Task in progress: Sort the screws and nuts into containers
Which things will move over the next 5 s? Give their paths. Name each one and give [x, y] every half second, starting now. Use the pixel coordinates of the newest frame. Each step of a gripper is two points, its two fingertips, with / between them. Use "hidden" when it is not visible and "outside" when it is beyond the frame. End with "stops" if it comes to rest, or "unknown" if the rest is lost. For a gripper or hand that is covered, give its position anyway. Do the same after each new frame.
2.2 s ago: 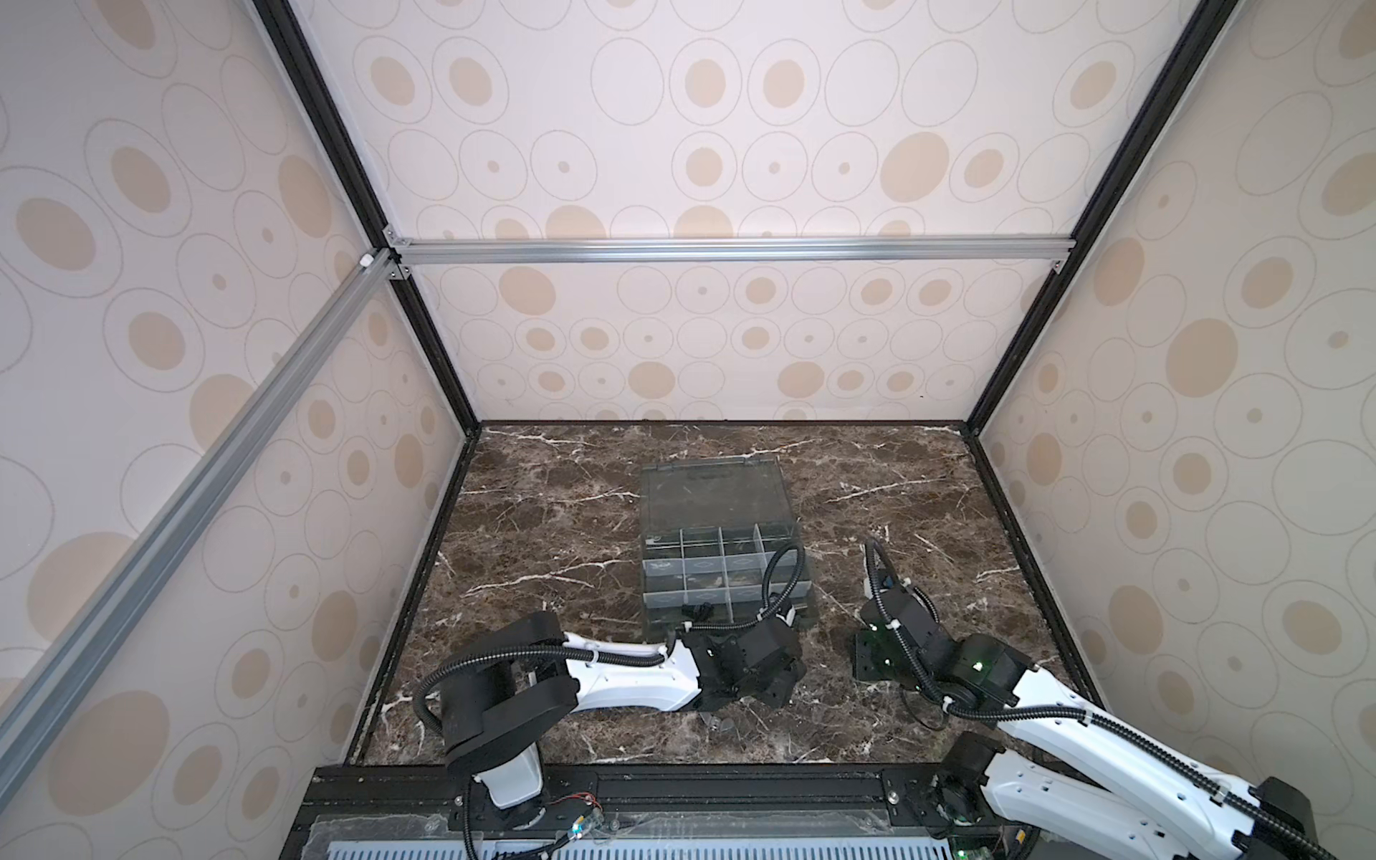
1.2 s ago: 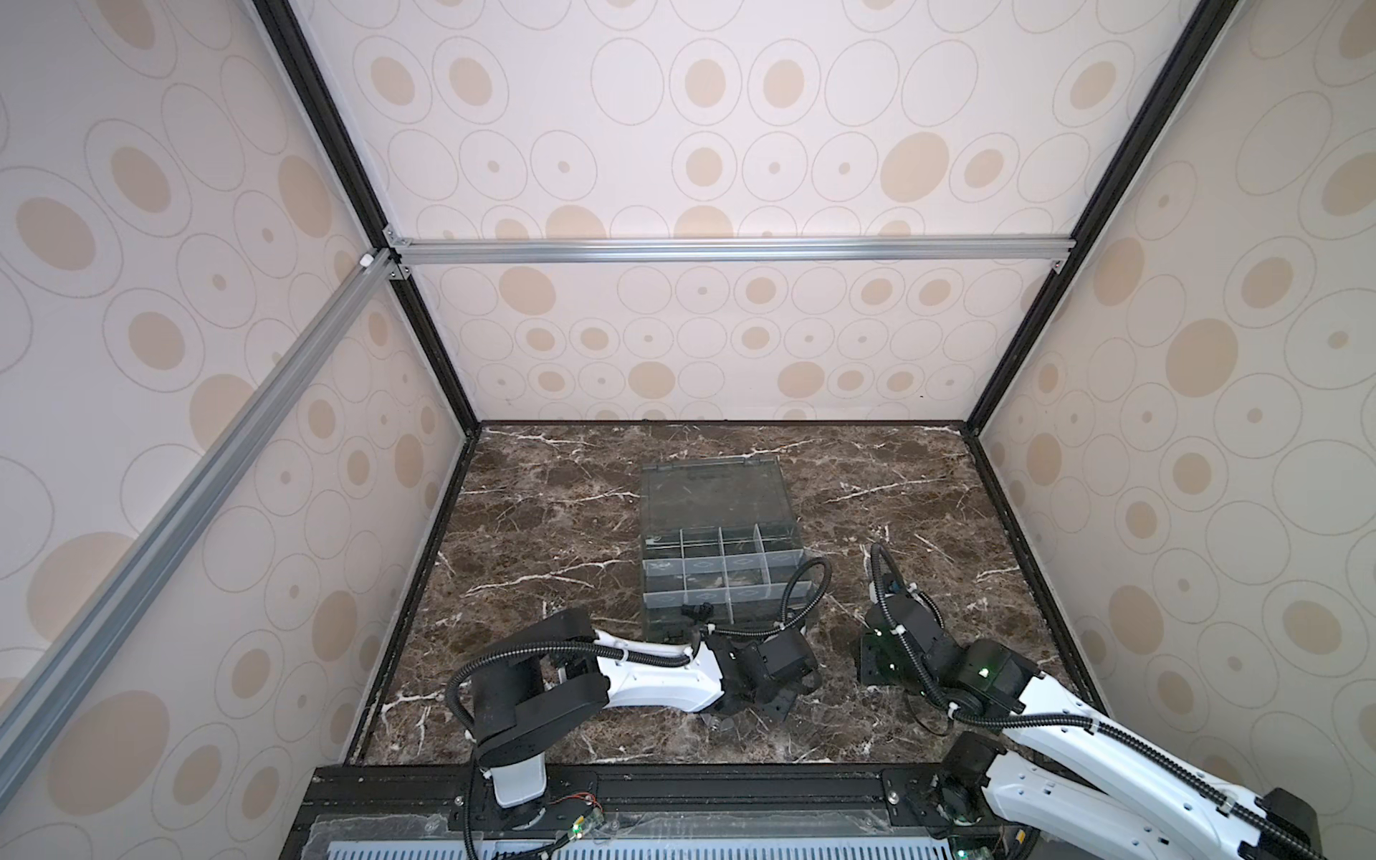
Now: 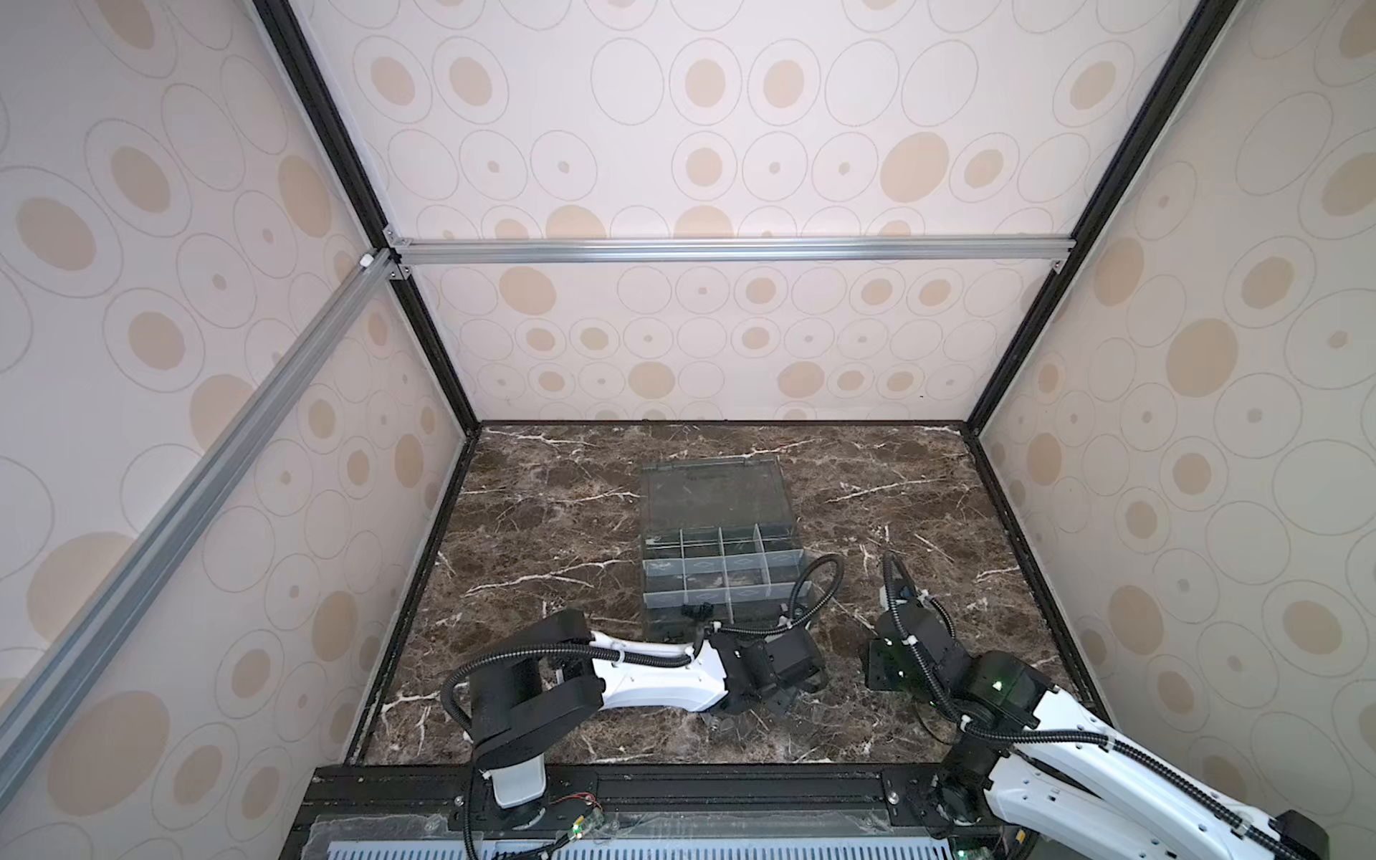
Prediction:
robot's left gripper: [779, 669]/[785, 672] [790, 581]/[796, 585] [787, 581]/[793, 587] [781, 578]/[797, 590] [766, 580]/[783, 590] [741, 592]/[761, 599] [710, 612]/[730, 616] [688, 617]/[707, 618] stops
robot's right gripper: [860, 649]/[878, 650] [866, 650]/[883, 651] [867, 652]/[885, 653] [868, 652]/[885, 652] [868, 652]/[885, 653] [859, 655]/[876, 655] [834, 654]/[851, 653] [811, 658]/[827, 656] [782, 655]/[810, 649] [760, 657]/[789, 647] [758, 655]/[789, 646]

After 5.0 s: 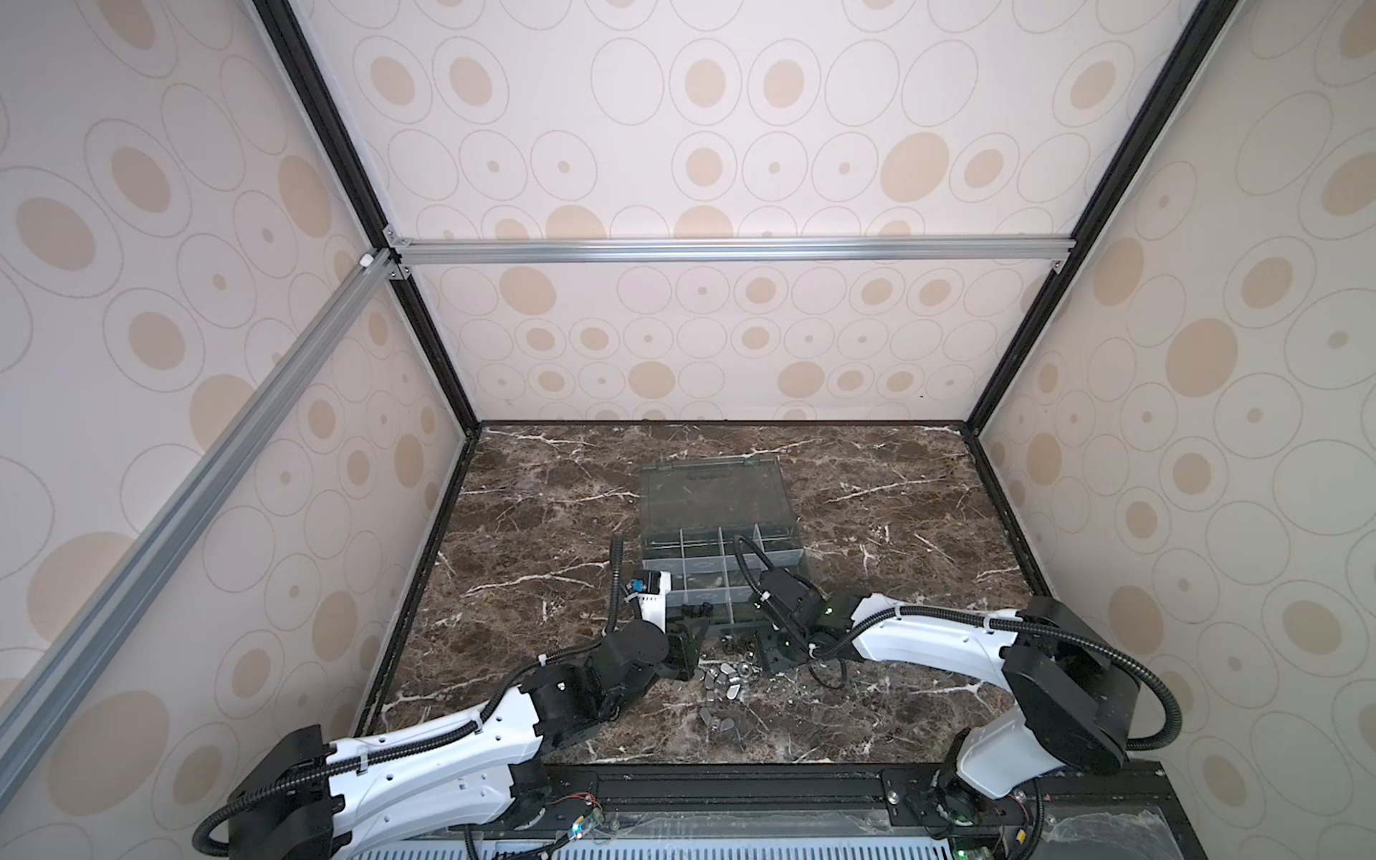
robot's right gripper: [758, 655]/[789, 646] [759, 650]/[790, 642] [769, 654]/[799, 645] [783, 659]/[814, 651] [781, 658]/[809, 648] [779, 655]/[804, 646] [786, 637]/[811, 628] [779, 606]/[804, 598] [774, 607]/[804, 598] [783, 605]/[815, 597] [823, 635]/[857, 630]

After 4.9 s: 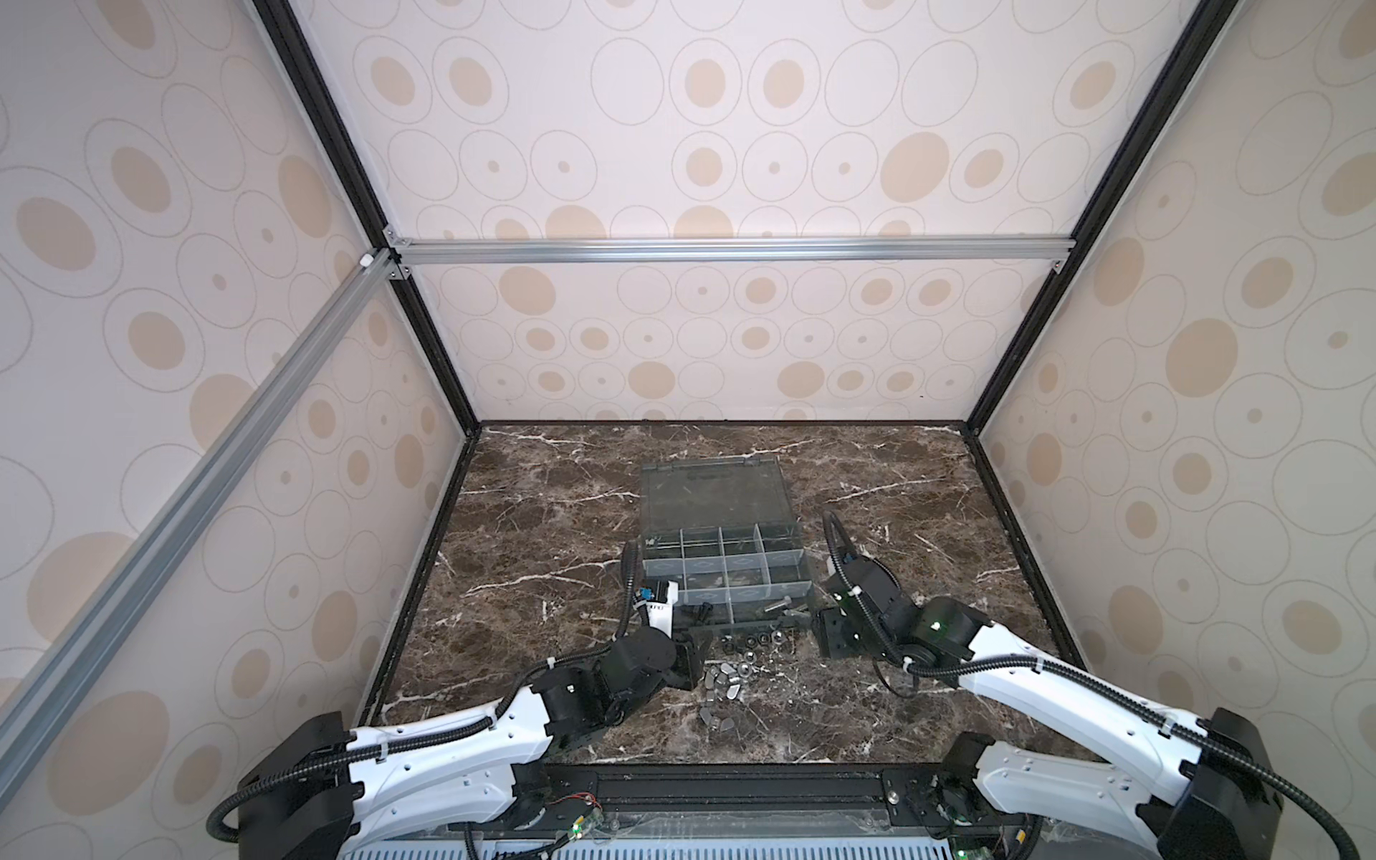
robot's left gripper: [692, 635]/[711, 636] [697, 638]/[717, 640] [714, 642]/[734, 645] [723, 644]/[742, 647] [685, 654]/[707, 657] [672, 674]/[694, 677] [675, 677]/[698, 684] [689, 673]/[702, 677] [682, 674]/[689, 676] [689, 585]/[696, 586] [680, 560]/[688, 560]
robot's right gripper: [815, 627]/[848, 621] [841, 652]/[876, 650] [844, 657]/[878, 657] [844, 657]/[878, 658] [845, 662]/[878, 663] [844, 663]/[878, 664] [847, 666]/[880, 668] stops

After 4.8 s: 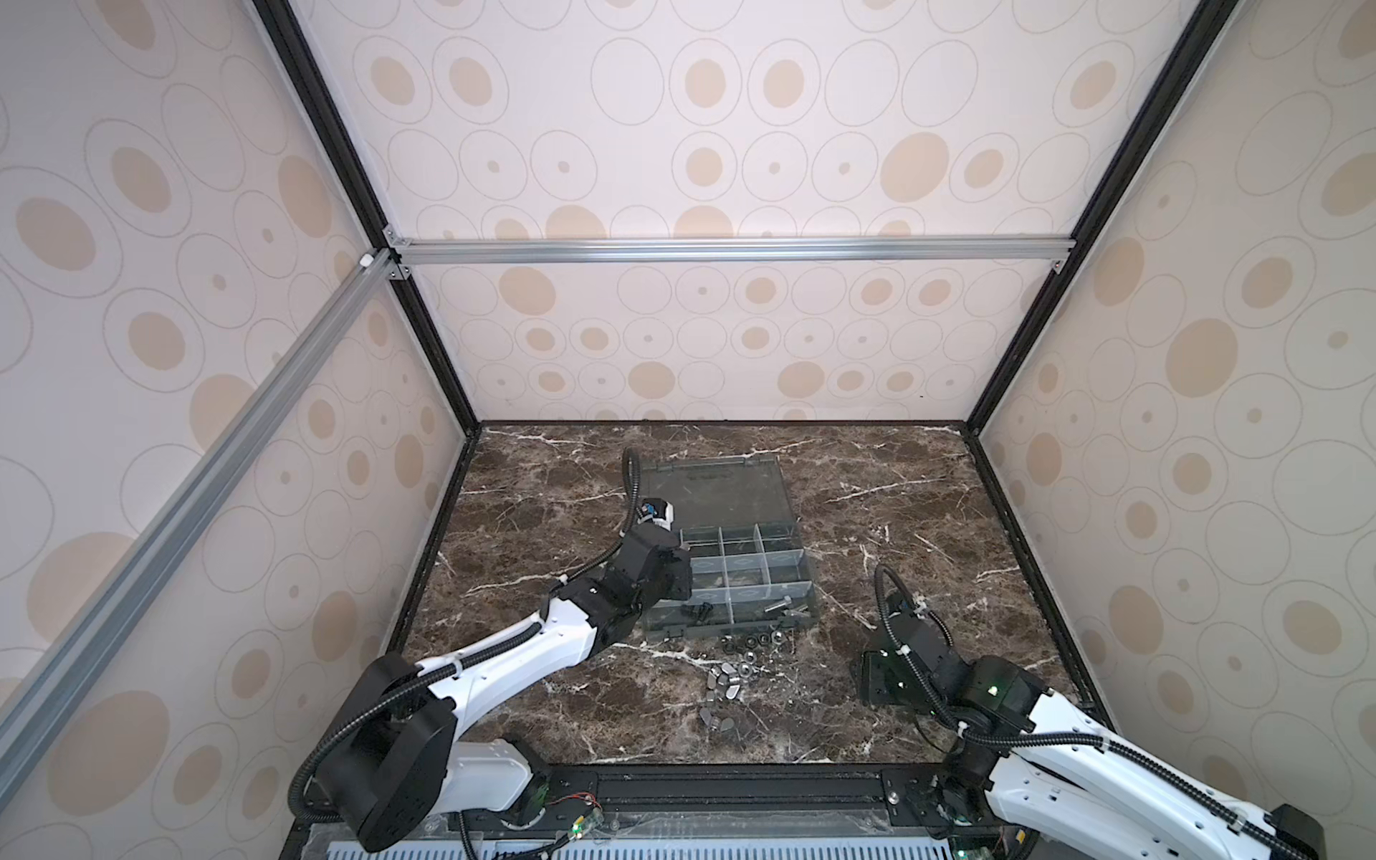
robot's left gripper: [678, 558]/[686, 557] [674, 560]/[685, 559] [669, 556]/[688, 554] [660, 568]/[679, 566] [644, 584]/[662, 580] [630, 598]/[647, 592] [621, 606]/[636, 599] [620, 611]/[635, 603] stops
robot's right gripper: [852, 666]/[887, 668] [862, 665]/[896, 668] [863, 666]/[897, 669] [863, 667]/[897, 670] [821, 679]/[853, 676] [737, 724]/[761, 699] [714, 732]/[733, 703] [710, 731]/[722, 710] [714, 724]/[718, 716] [706, 714]/[710, 706] [692, 596]/[697, 590]

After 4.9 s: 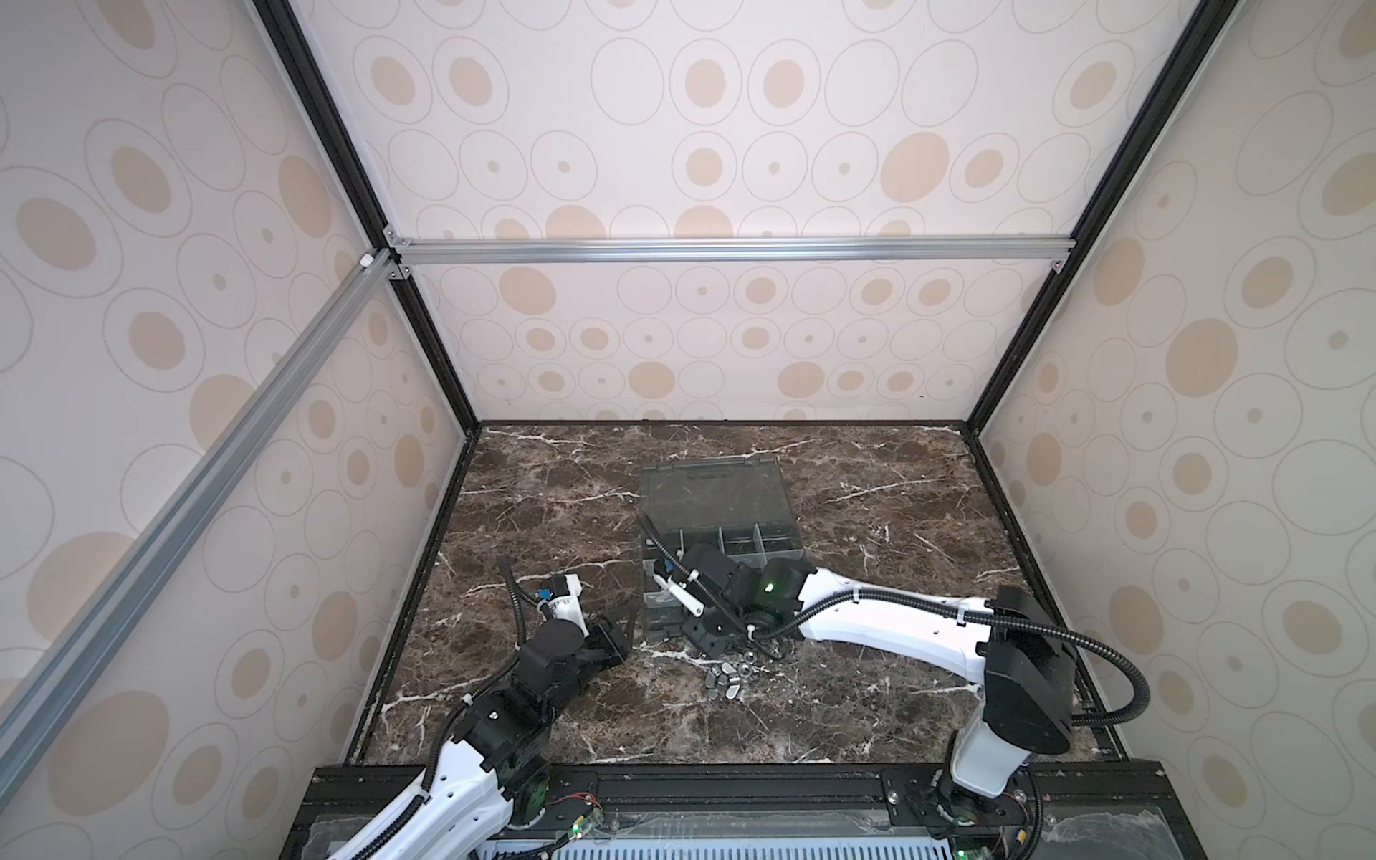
robot's left gripper: [619, 618]/[633, 610] [620, 621]/[634, 614] [620, 628]/[634, 620] [617, 631]/[631, 623] [642, 638]/[657, 632] [695, 661]/[714, 661] [752, 671]/[772, 672] [750, 684]/[771, 684] [733, 685]/[755, 685] stops
robot's right gripper: [692, 623]/[697, 616] [669, 563]/[675, 559] [651, 574]/[667, 562] [660, 581]/[680, 567] [728, 606]/[750, 591] [762, 617]/[786, 606] [802, 623]/[829, 614] [811, 631]/[838, 623] stops

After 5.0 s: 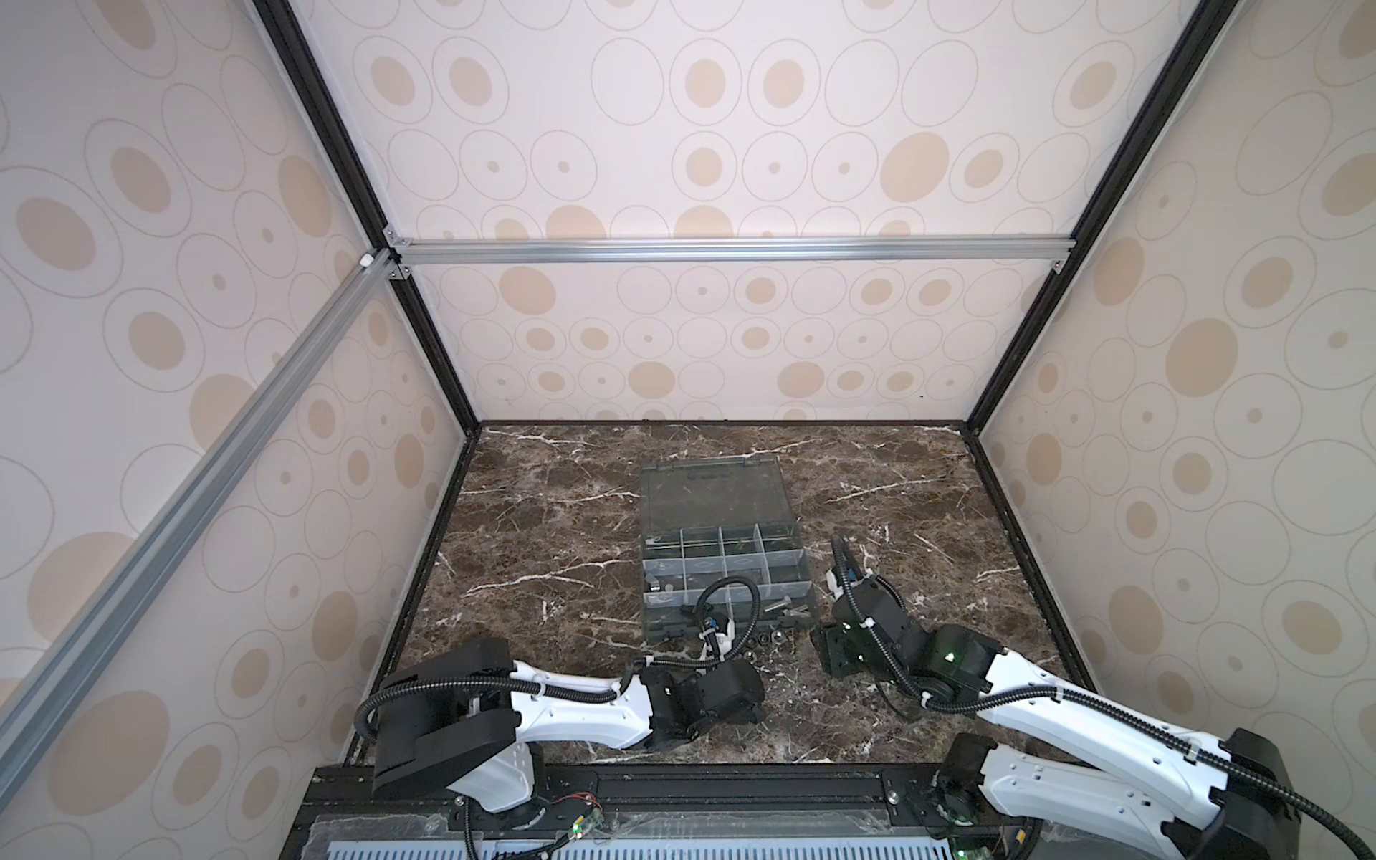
robot's left gripper: [732, 685]/[755, 685] [730, 687]/[753, 687] [733, 685]/[754, 686] [731, 682]/[749, 682] [731, 679]/[741, 679] [729, 672]/[738, 672] [705, 611]/[714, 610] [656, 567]/[665, 565] [667, 561]/[683, 557] [663, 558]/[681, 553] [659, 576]/[677, 569]

